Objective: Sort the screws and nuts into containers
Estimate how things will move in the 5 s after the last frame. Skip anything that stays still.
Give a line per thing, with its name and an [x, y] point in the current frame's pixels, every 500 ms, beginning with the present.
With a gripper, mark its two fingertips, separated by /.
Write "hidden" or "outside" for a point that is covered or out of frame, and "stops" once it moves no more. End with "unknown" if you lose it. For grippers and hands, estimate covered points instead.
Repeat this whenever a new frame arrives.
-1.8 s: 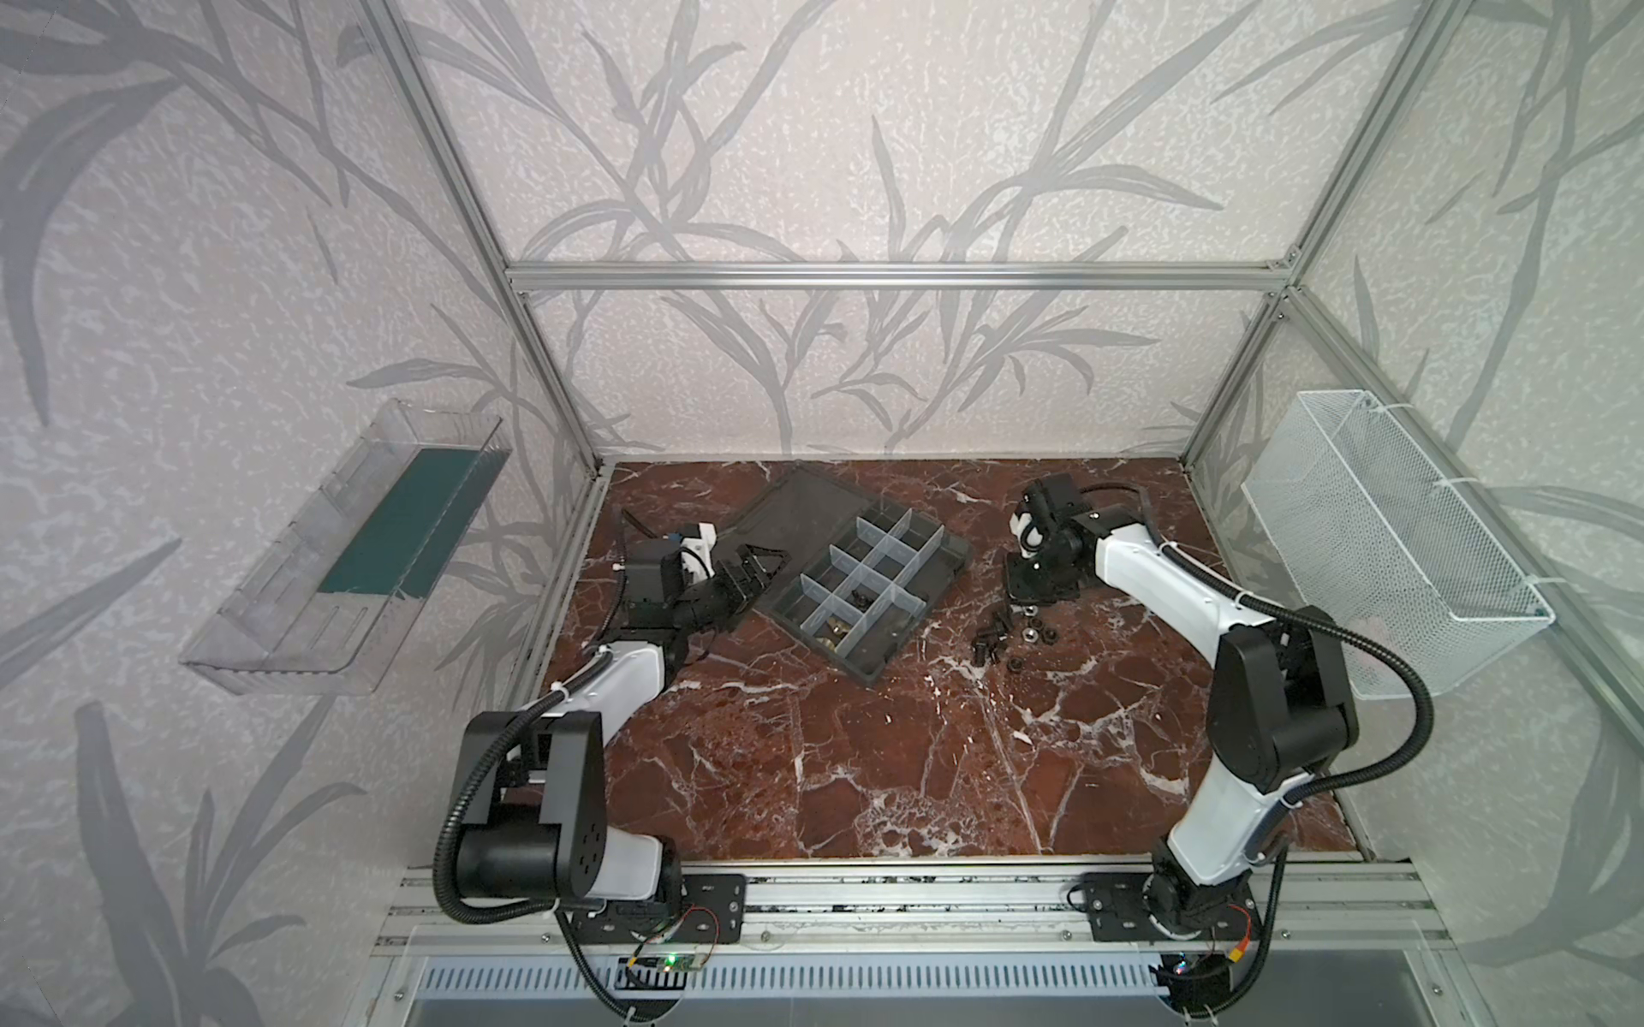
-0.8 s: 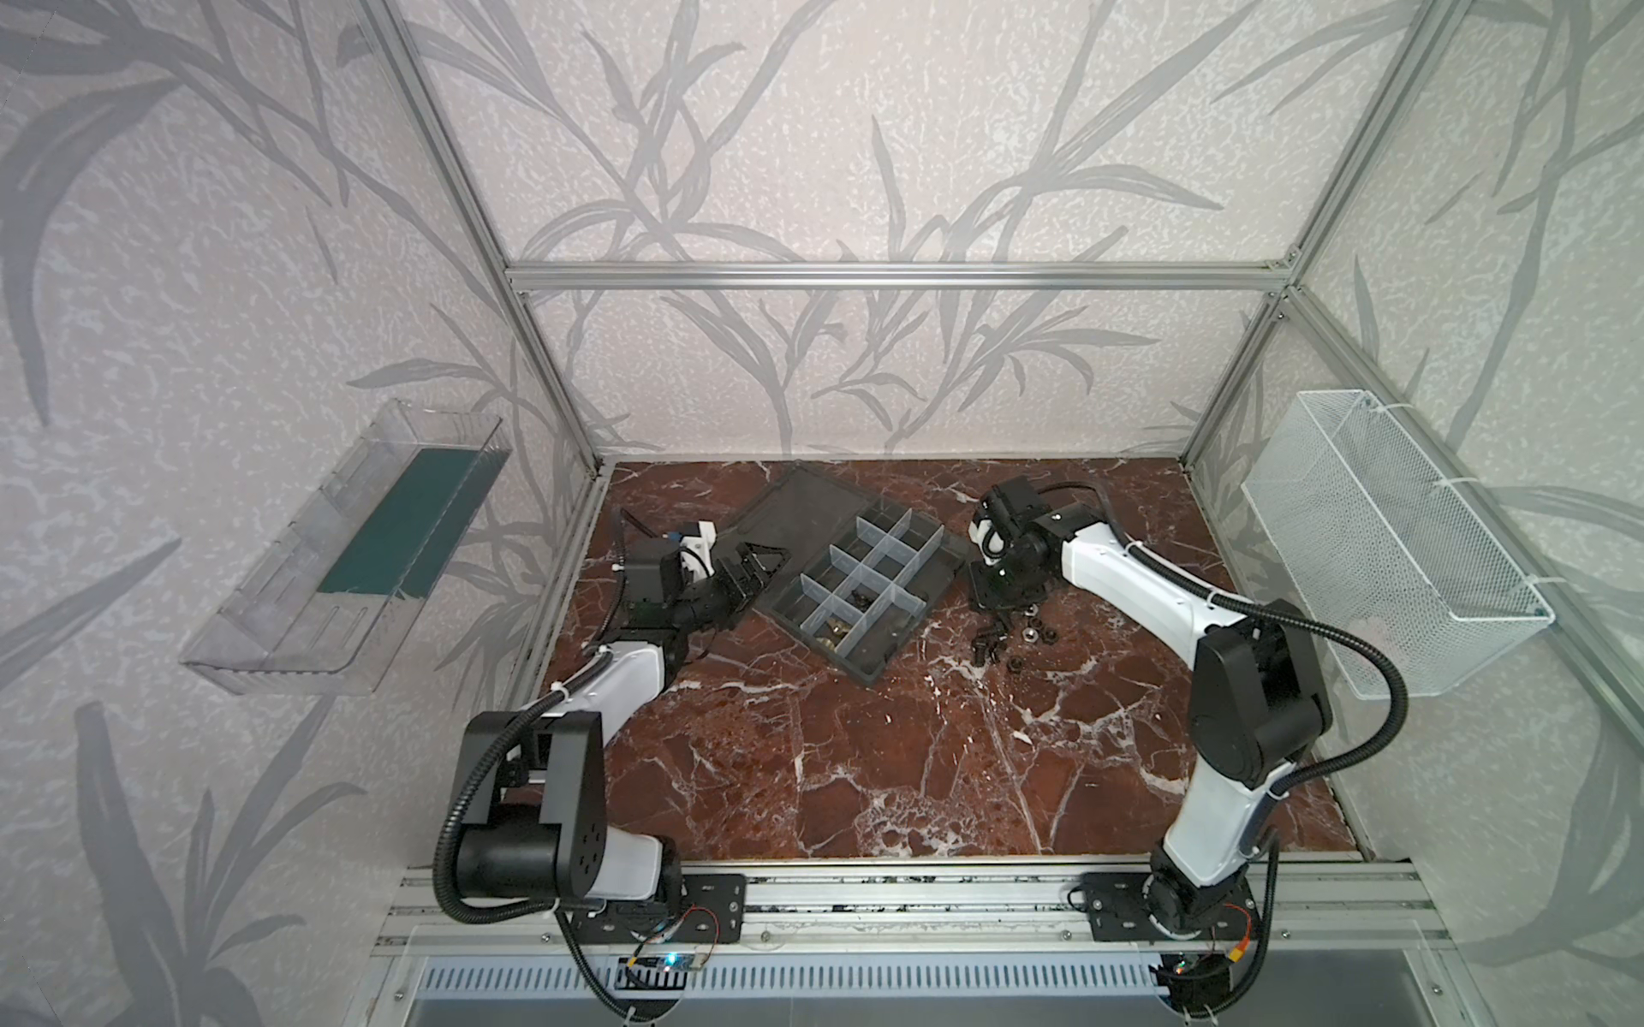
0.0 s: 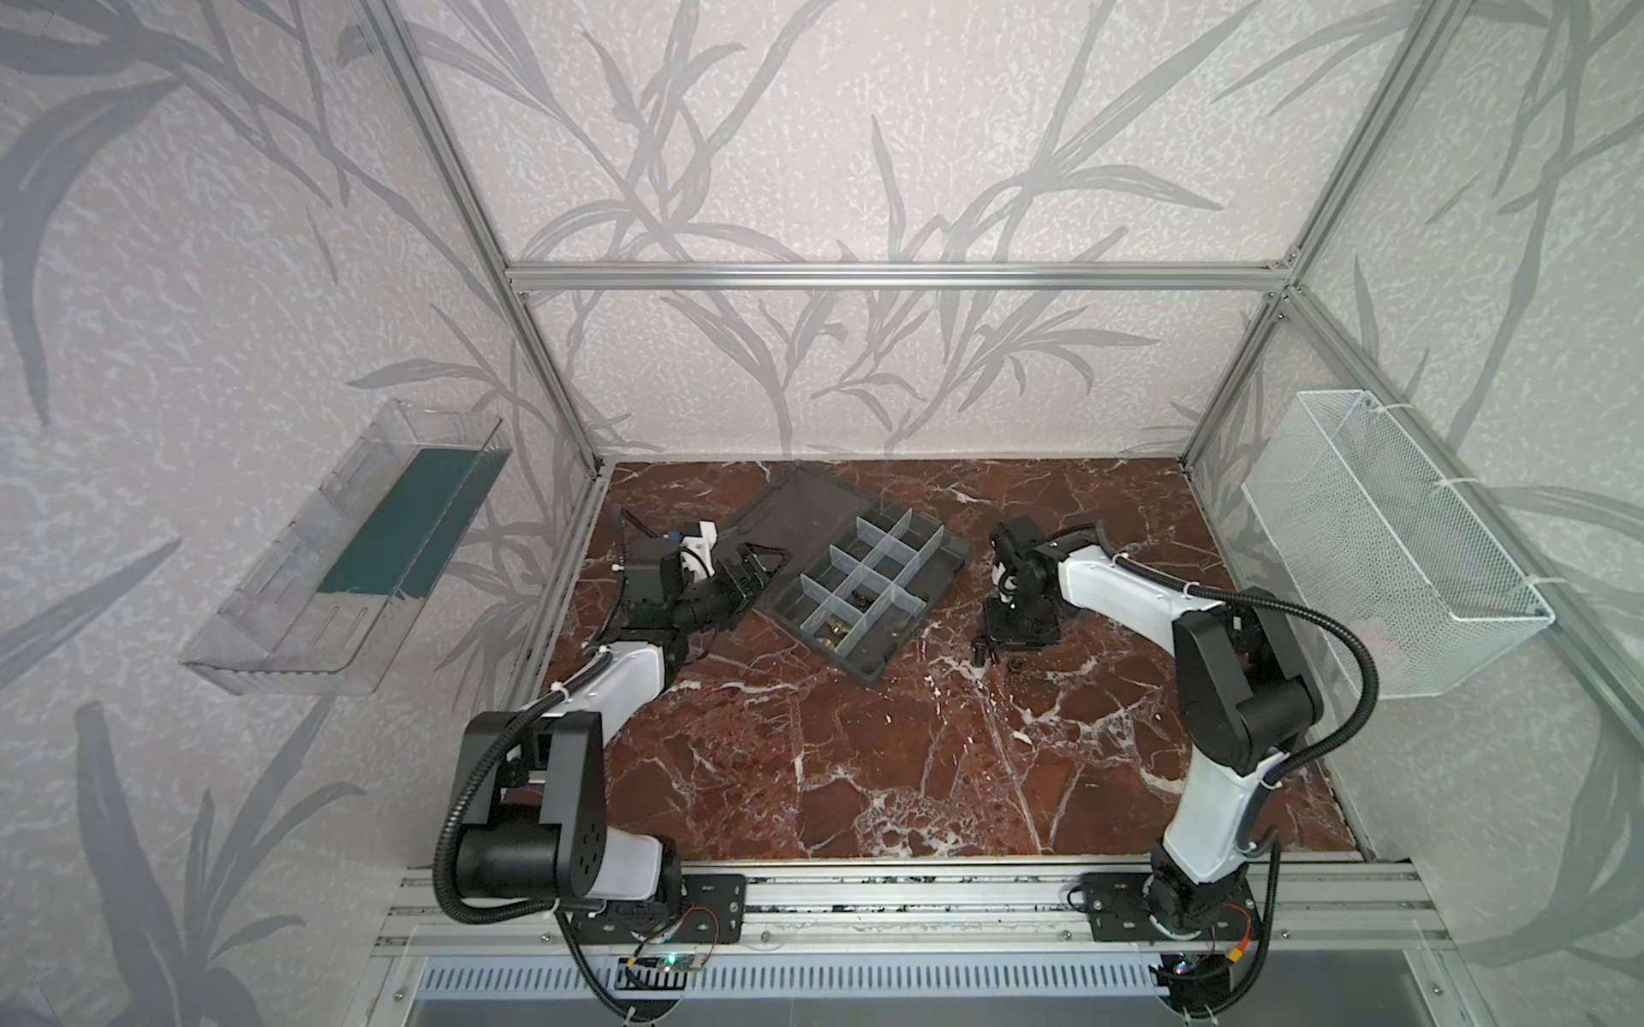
black screw: [994, 647] [994, 647] [994, 647] [994, 645] [980, 605] [944, 588] [901, 592] [865, 596] stops
robot's right gripper: [993, 649]/[1006, 649] [989, 651]/[1002, 652] [989, 655]/[1000, 656] [989, 649]/[995, 649] [981, 599]/[987, 598] [886, 557]/[891, 555] [860, 584]/[865, 582] [862, 592]/[871, 588] [879, 594]/[898, 585] [998, 661]/[1025, 655] [1005, 671]/[1033, 667]

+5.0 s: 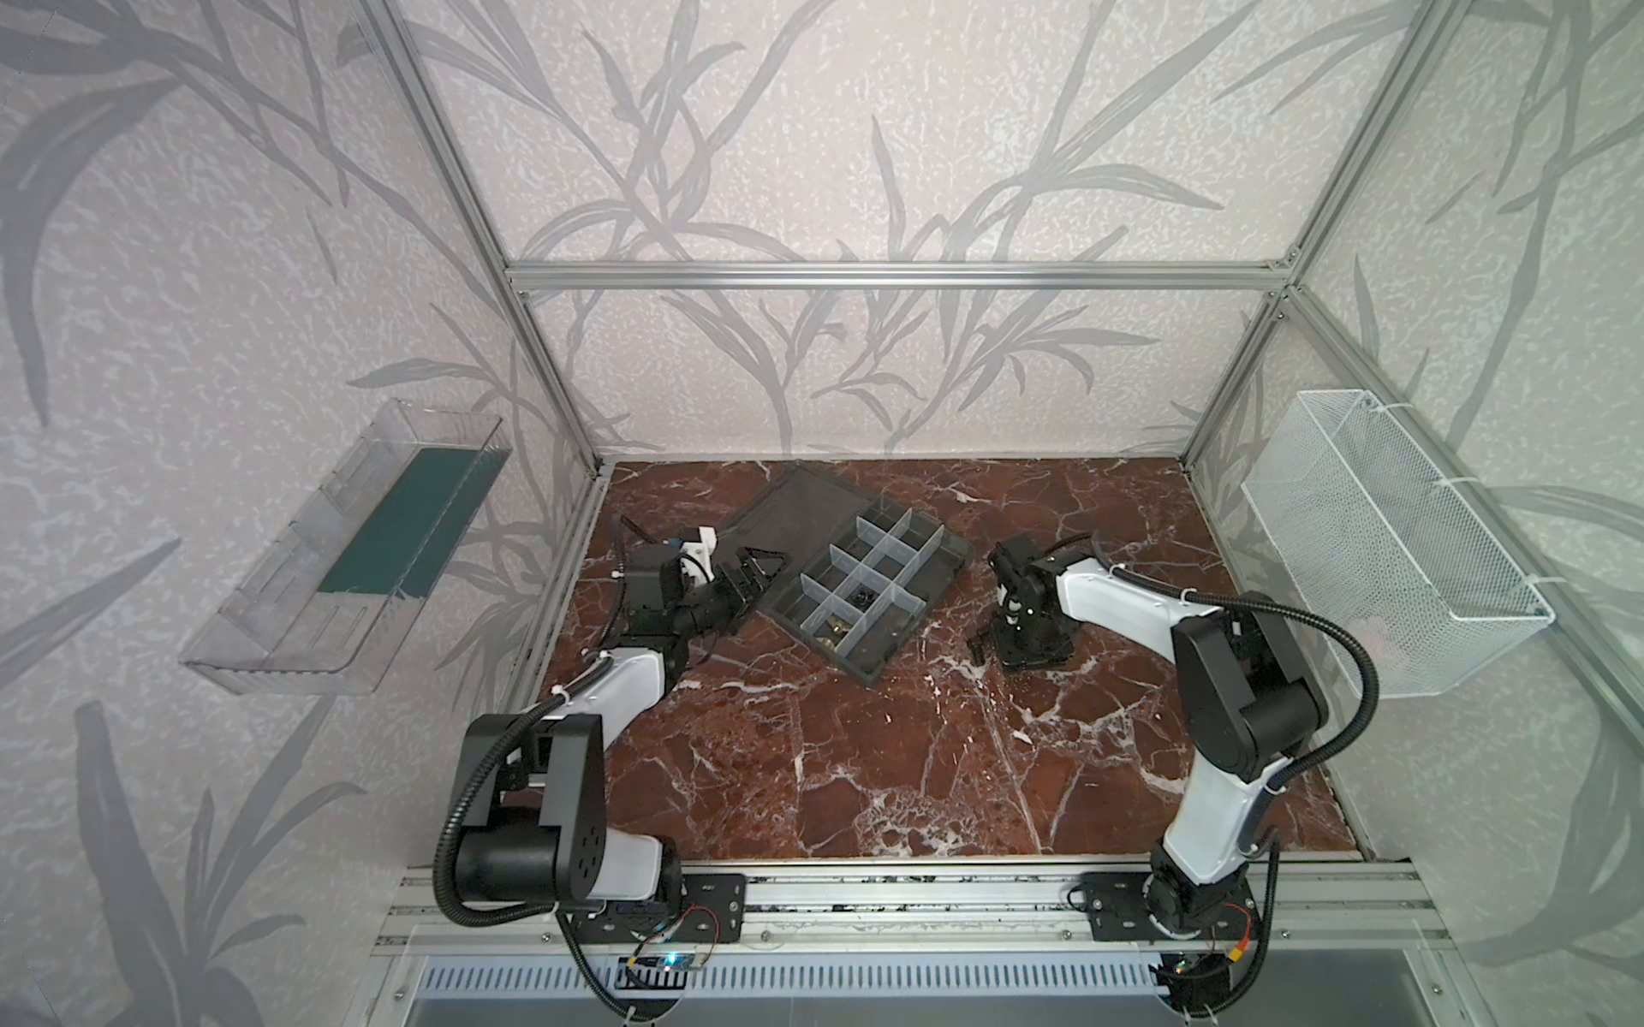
black nut: [1015, 665] [1013, 663] [1002, 643] [964, 569] [912, 559] [897, 564] stops
black nut: hidden hidden hidden [1051, 637] [1051, 637] [1051, 637] [1051, 637] [1051, 637] [1051, 637] [1042, 613] [1034, 590]
robot's right gripper: [1005, 671]/[1033, 667] [1000, 669]/[1025, 665] [1004, 665]/[1016, 663] [951, 553]/[963, 551] [889, 550]/[900, 548] [881, 560]/[900, 556] [930, 551]/[956, 544] [1049, 639]/[1077, 644] [1044, 639]/[1071, 642] [1045, 636]/[1063, 637] [1042, 627]/[1054, 628]

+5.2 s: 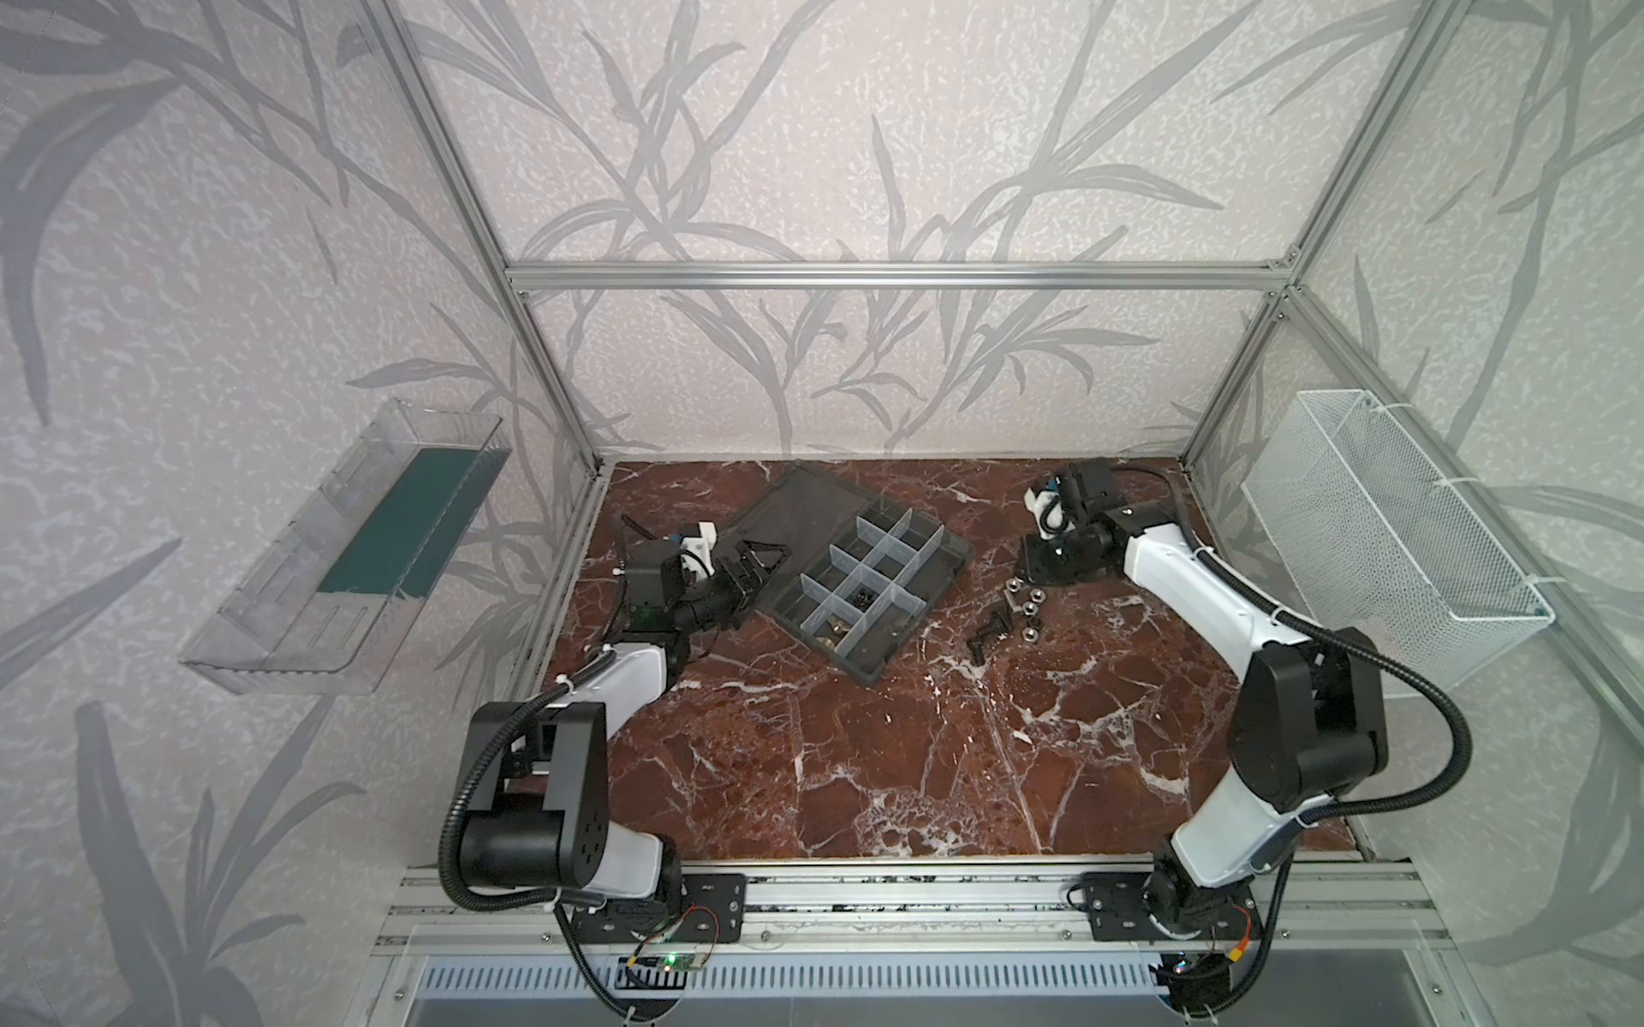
black nut: [1030, 580] [941, 568] [896, 563] stops
black nut: [1035, 624] [1035, 624] [1035, 624] [1035, 624] [1035, 624] [1035, 624] [1035, 624] [1035, 624] [1035, 624] [1035, 619] [1017, 589]
robot's right gripper: [1014, 572]/[1026, 572] [893, 540]/[904, 537] [883, 551]/[894, 548] [877, 555]/[901, 547] [945, 567]/[976, 558] [1037, 626]/[1069, 628] [1024, 619]/[1054, 621] [1024, 622]/[1051, 623] [1029, 620]/[1044, 621] [1030, 620]/[1043, 621] [1019, 577]/[1032, 578]

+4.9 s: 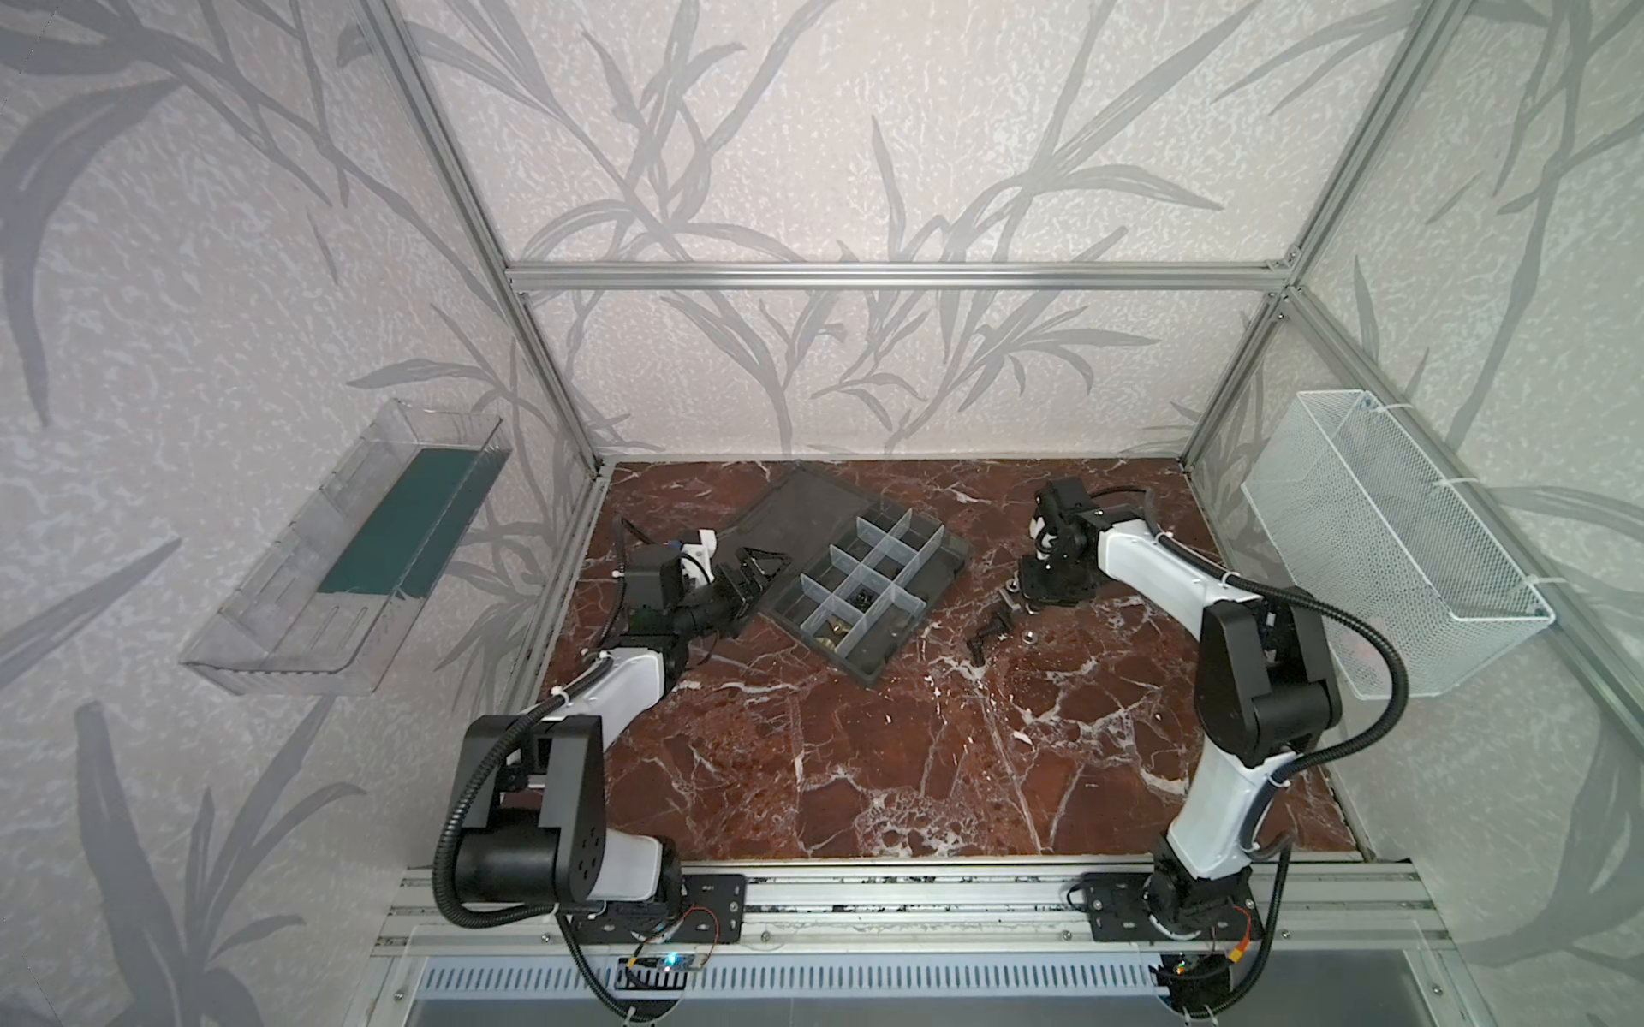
black nut: [1033, 601] [956, 543] [904, 555] [893, 567] stops
silver nut: [1030, 634] [1030, 634] [1030, 634] [1030, 634] [1030, 634] [1030, 634] hidden hidden hidden [1017, 598] [986, 576]
robot's right gripper: [1027, 598]/[1040, 599] [943, 515]/[956, 513] [883, 547]/[894, 544] [883, 559]/[897, 554] [886, 547]/[910, 538] [1002, 602]/[1033, 599] [1021, 642]/[1052, 644] [1012, 634]/[1040, 636] [1020, 637]/[1036, 638] [1017, 621]/[1030, 621] [974, 524]/[986, 524]

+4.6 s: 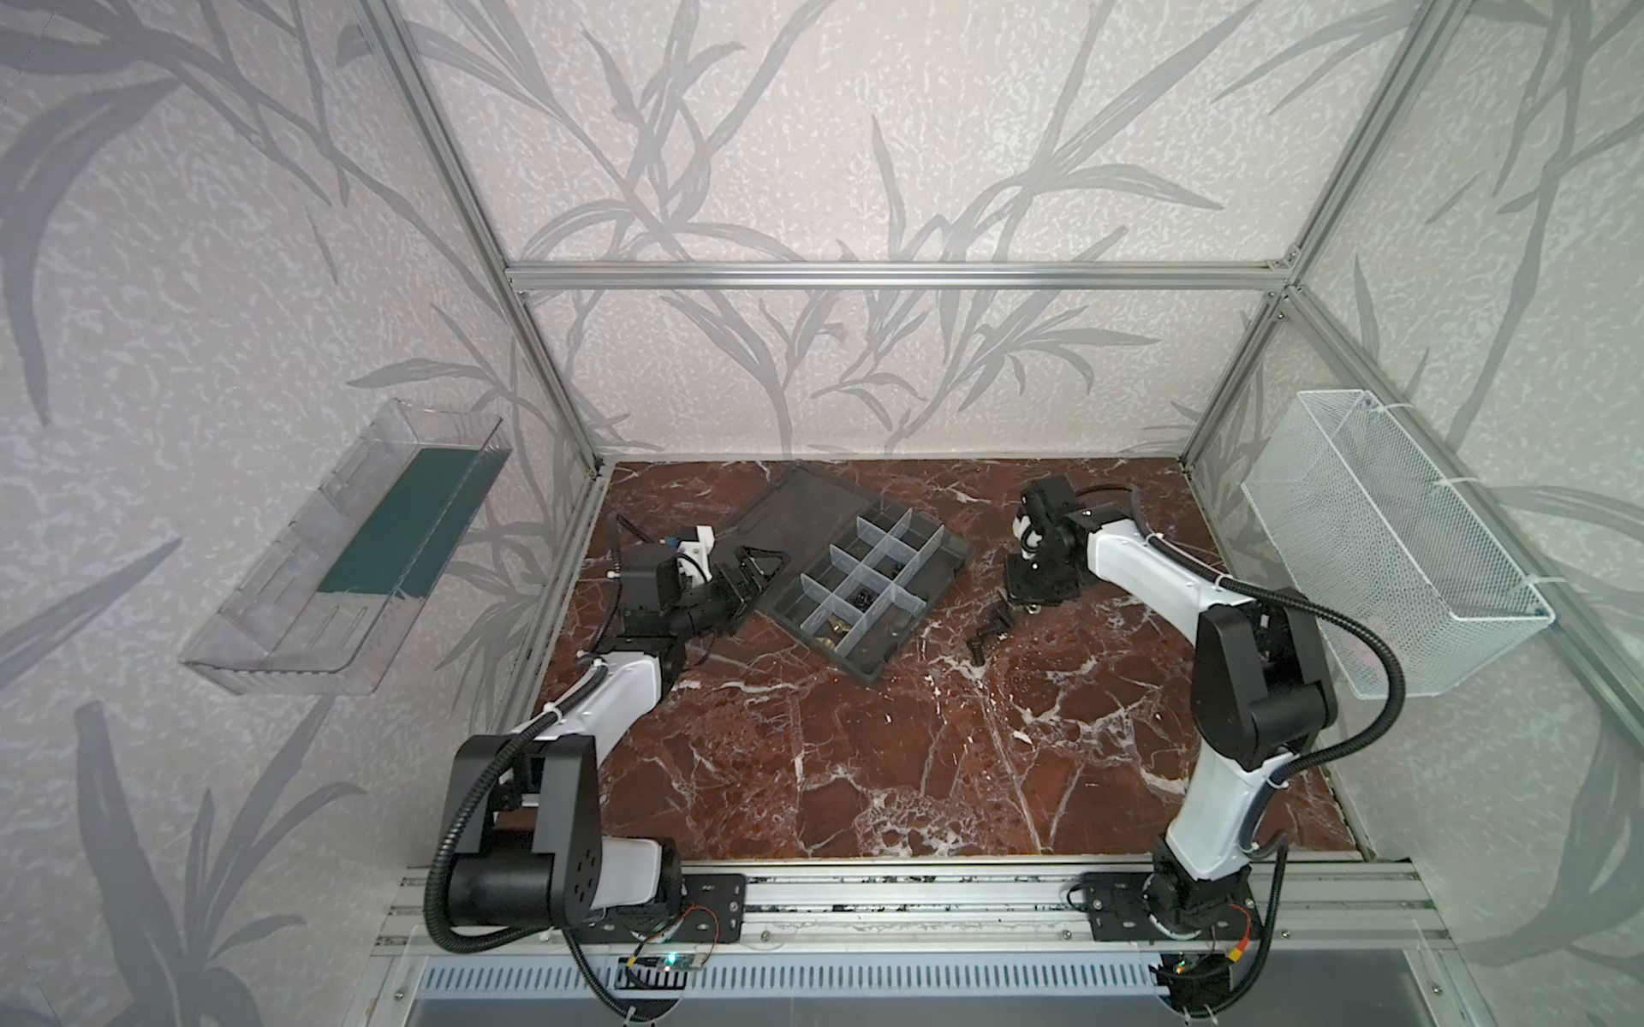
silver nut: [1017, 598] [979, 570] [940, 543] [911, 540] stops
silver nut: [1030, 608] [1030, 608] [1030, 608] [1030, 608] [1030, 608] [1030, 608] [1030, 608] [1030, 608] [1030, 608] [1022, 598] [1006, 574]
robot's right gripper: [1011, 598]/[1023, 599] [961, 517]/[972, 517] [923, 520]/[934, 519] [899, 528]/[910, 527] [900, 525]/[921, 521] [987, 541]/[1013, 539] [1035, 590]/[1061, 593] [1026, 598]/[1050, 601] [1024, 607]/[1048, 610] [1028, 610]/[1041, 611] [1015, 596]/[1029, 597]

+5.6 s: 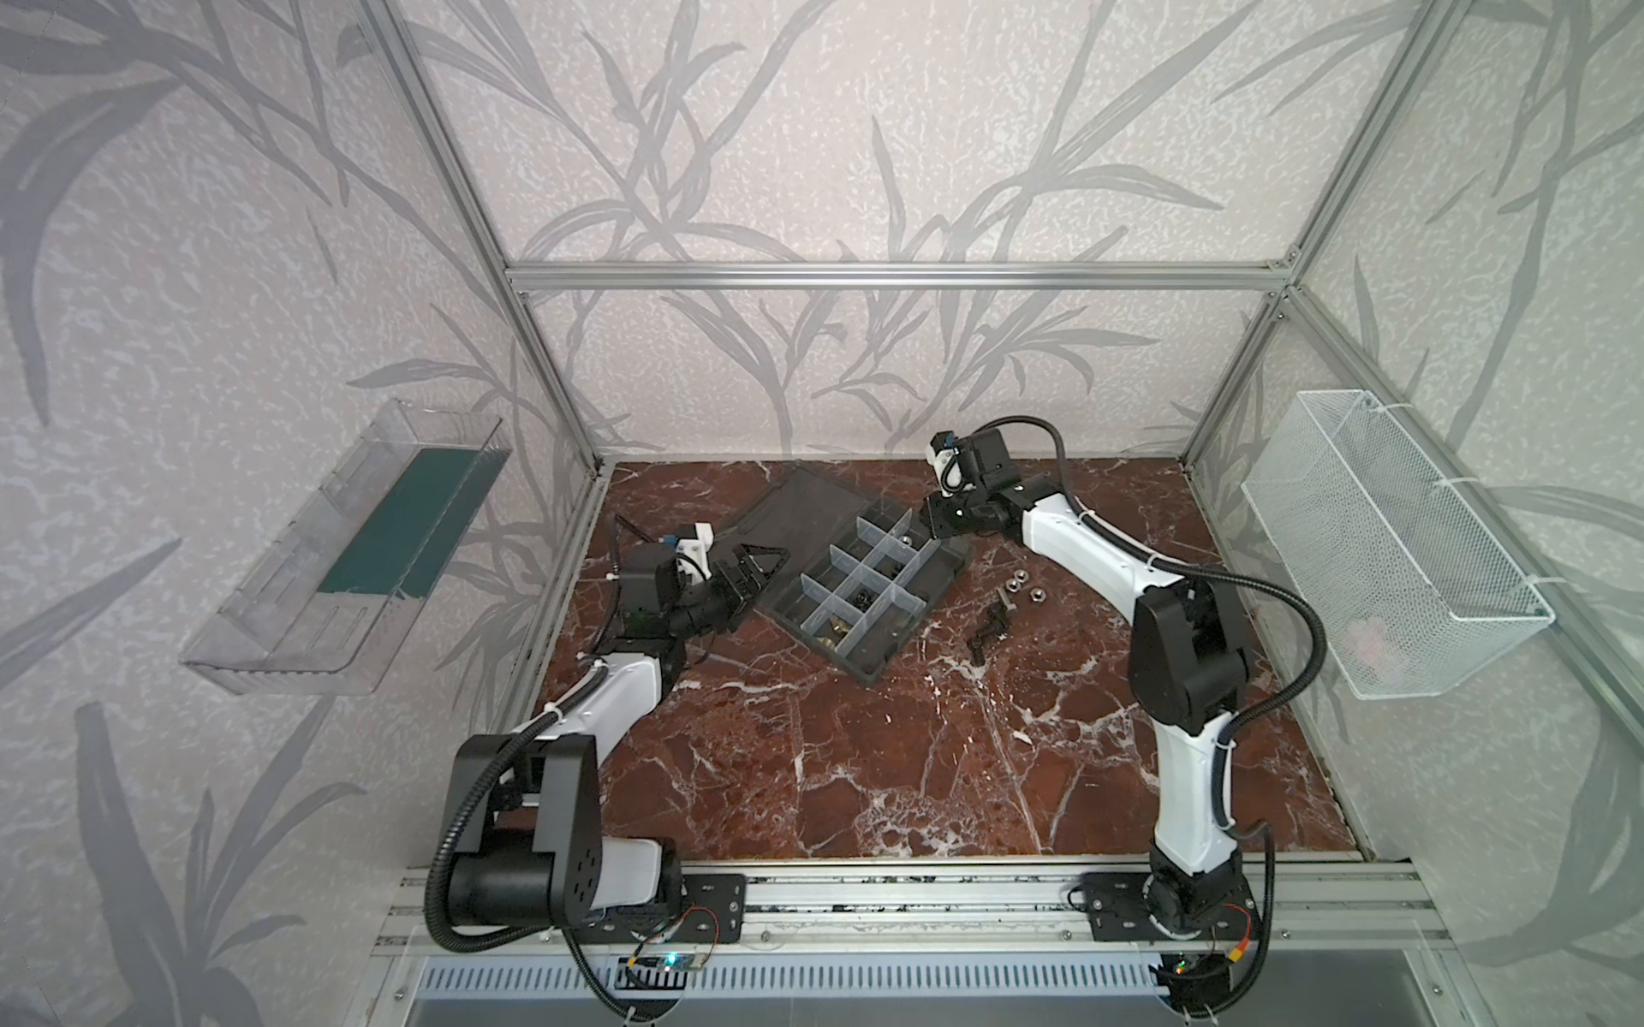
silver nut: [1038, 596] [1038, 596] [1038, 596] [1038, 596] [1038, 596] [1038, 596] [1038, 596] [1038, 596] [1036, 594] [1012, 573] [981, 547]
robot's right gripper: [923, 516]/[935, 513] [908, 525]/[920, 523] [906, 532]/[920, 530] [909, 533]/[933, 528] [1013, 546]/[1041, 546] [1036, 597]/[1065, 598] [1031, 605]/[1057, 606] [1030, 601]/[1051, 602] [1035, 599]/[1048, 599] [1018, 587]/[1030, 587] [949, 507]/[961, 505]

